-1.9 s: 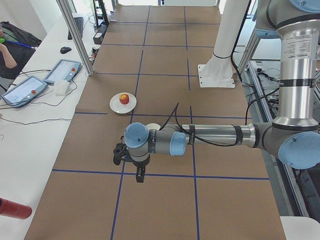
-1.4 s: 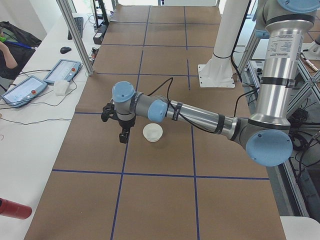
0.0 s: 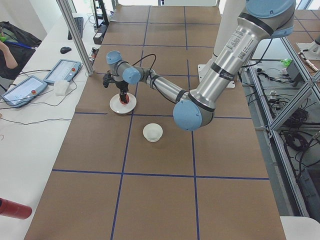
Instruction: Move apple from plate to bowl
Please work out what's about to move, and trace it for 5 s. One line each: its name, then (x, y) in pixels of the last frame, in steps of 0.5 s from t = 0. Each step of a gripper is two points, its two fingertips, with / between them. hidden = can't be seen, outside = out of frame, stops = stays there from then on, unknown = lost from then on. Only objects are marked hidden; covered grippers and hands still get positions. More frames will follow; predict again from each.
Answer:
red-yellow apple: (124, 99) (124, 99) (124, 99) (124, 99) (129, 104) (137, 110) (144, 117) (150, 124) (155, 131) stops
black robot gripper: (123, 103)/(125, 96) (121, 101)/(123, 95) (122, 102)/(124, 96) (123, 104)/(125, 97) (129, 109)/(131, 102) (137, 116)/(138, 109) (145, 123)/(145, 116) (152, 130)/(151, 123) (157, 137)/(155, 129) stops

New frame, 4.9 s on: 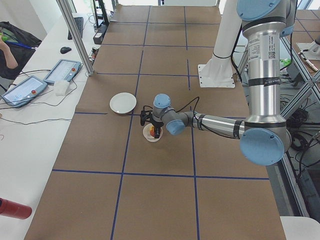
black robot gripper: (157, 137)/(155, 129) (151, 132)/(151, 124) (146, 129)/(147, 121) (143, 147)/(144, 138) (140, 165)/(142, 154) (138, 181)/(140, 169) (141, 183)/(143, 171) (143, 185)/(145, 173) stops

